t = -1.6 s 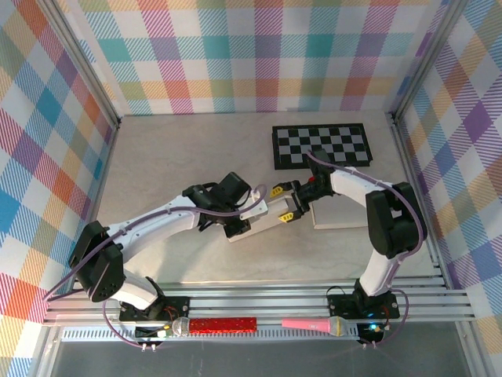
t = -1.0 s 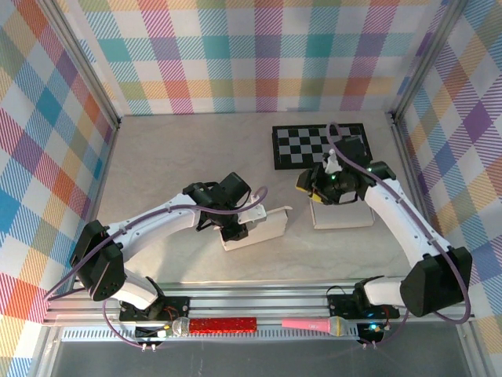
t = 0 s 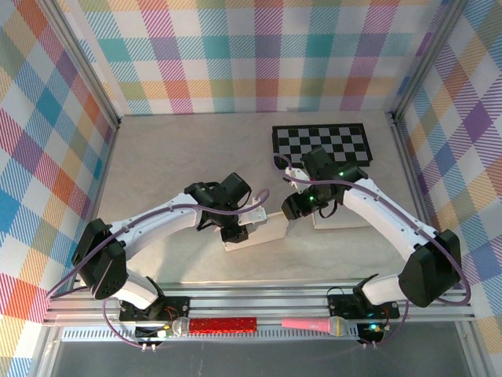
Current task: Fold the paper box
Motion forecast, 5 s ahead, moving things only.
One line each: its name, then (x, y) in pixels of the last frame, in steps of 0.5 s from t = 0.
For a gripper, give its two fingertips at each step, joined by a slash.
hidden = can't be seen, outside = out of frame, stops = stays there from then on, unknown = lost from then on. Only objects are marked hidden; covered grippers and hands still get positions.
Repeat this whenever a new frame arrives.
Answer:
robot's left gripper: (242, 229)/(244, 237) (242, 229)/(244, 237) (242, 229)/(244, 237) (243, 229)/(245, 236) (243, 229)/(245, 236) (243, 229)/(245, 237) (243, 229)/(245, 237) (244, 227)/(246, 234) (244, 224)/(247, 232) (243, 216)/(248, 228) (241, 210)/(248, 224)

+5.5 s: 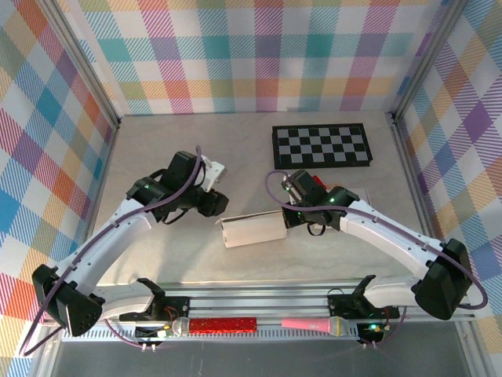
robot's left gripper: (214, 196)/(225, 203) (209, 214)/(220, 219) (212, 217)/(221, 222) (216, 222)/(224, 226) (217, 224)/(224, 228) (217, 219)/(225, 223) (213, 213)/(227, 224) (224, 213)/(232, 230) (234, 223)/(237, 238) (235, 227)/(236, 233) (233, 216)/(238, 228)

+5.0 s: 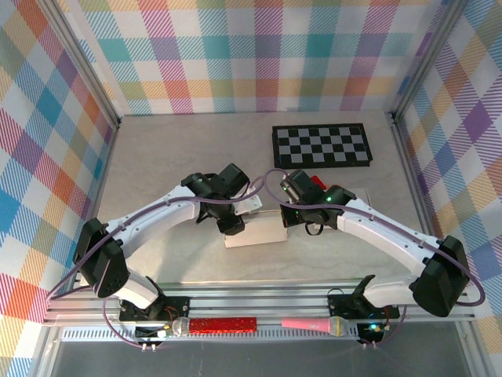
white cardboard box: (254, 229) (254, 229) (254, 229) (254, 229) (254, 229) (255, 230) (256, 230) (257, 233) (258, 242) (260, 246) (264, 246)
robot's left gripper: (233, 216)/(238, 228) (219, 202)/(230, 214) (214, 211)/(223, 217) (217, 216)/(220, 217) (220, 217)/(220, 217) (222, 219)/(222, 219) (223, 218)/(223, 218) (225, 217)/(225, 217) (225, 232)/(225, 232) (227, 233)/(227, 233) (230, 233)/(230, 233)
robot's right gripper: (288, 213)/(288, 213) (288, 213)/(288, 213) (288, 213)/(288, 213) (288, 213)/(288, 213) (288, 213)/(288, 213) (289, 213)/(289, 213) (289, 213)/(289, 213) (291, 215)/(291, 215) (291, 222)/(291, 222) (293, 225)/(293, 225) (290, 233)/(300, 232)

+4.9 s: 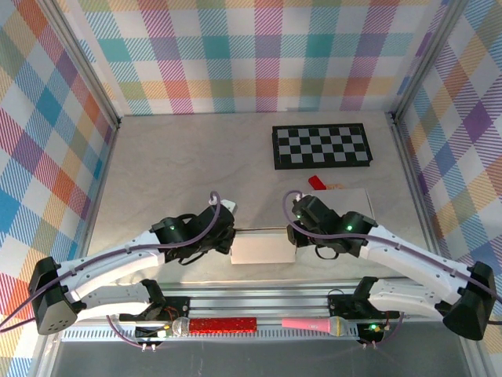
white cardboard box: (263, 246) (269, 247) (271, 248) (272, 248) (273, 246) (272, 245) (270, 245) (270, 245) (269, 245) (268, 243) (266, 238)
robot's left gripper: (229, 233)/(229, 233) (234, 235)/(234, 235) (235, 236)/(235, 236) (236, 235)/(236, 235) (237, 235)/(237, 235) (234, 235)/(238, 236) (222, 233)/(238, 232) (231, 237)/(243, 230) (232, 244)/(241, 238) (237, 241)/(240, 238) (238, 233)/(239, 231)
robot's right gripper: (291, 232)/(297, 231) (289, 234)/(306, 237) (308, 243)/(320, 260) (304, 235)/(308, 255) (298, 237)/(300, 252) (299, 241)/(301, 250) (298, 241)/(299, 248) (298, 241)/(299, 248) (297, 241)/(298, 248) (296, 242)/(297, 248) (293, 237)/(294, 242)

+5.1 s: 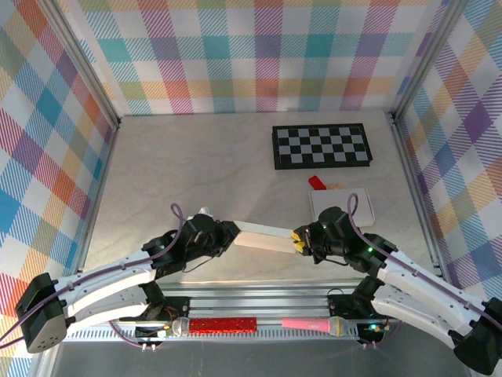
white cardboard box: (266, 237) (264, 242) (260, 240) (256, 232) (255, 229) (256, 229) (256, 229) (255, 228) (254, 228) stops
robot's left gripper: (237, 234)/(239, 230) (229, 243)/(234, 226) (229, 244)/(235, 225) (237, 243)/(242, 224) (230, 253)/(236, 235) (211, 233)/(216, 216) (223, 225)/(234, 210) (224, 206)/(239, 198) (233, 204)/(244, 201) (237, 207)/(249, 205) (237, 205)/(248, 203)
robot's right gripper: (293, 237)/(294, 242) (289, 239)/(291, 244) (282, 231)/(284, 235) (287, 230)/(288, 234) (291, 248)/(294, 255) (283, 229)/(290, 242) (281, 228)/(287, 240) (280, 230)/(287, 241) (280, 229)/(286, 240) (279, 229)/(284, 236) (278, 227)/(281, 231)

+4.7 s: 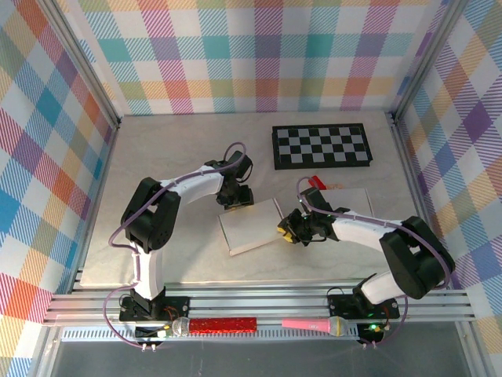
white cardboard box: (253, 227) (251, 224) (236, 212) (232, 211) (227, 211) (223, 210) (219, 209) (226, 207) (231, 206) stops
robot's left gripper: (237, 207)/(249, 205) (237, 205)/(247, 203) (220, 198)/(230, 193) (195, 205)/(205, 199) (195, 205)/(205, 199) (196, 206)/(204, 199) (196, 206)/(202, 201) (197, 205)/(208, 196) (176, 188)/(199, 172) (140, 206)/(168, 194) (147, 198)/(174, 191)
robot's right gripper: (279, 229)/(283, 234) (278, 226)/(281, 231) (262, 209)/(266, 214) (243, 188)/(252, 196) (228, 224)/(239, 230) (227, 227)/(237, 233) (224, 225)/(231, 231) (235, 214)/(247, 224) (284, 176)/(309, 187) (342, 211)/(371, 213) (337, 187)/(363, 190)

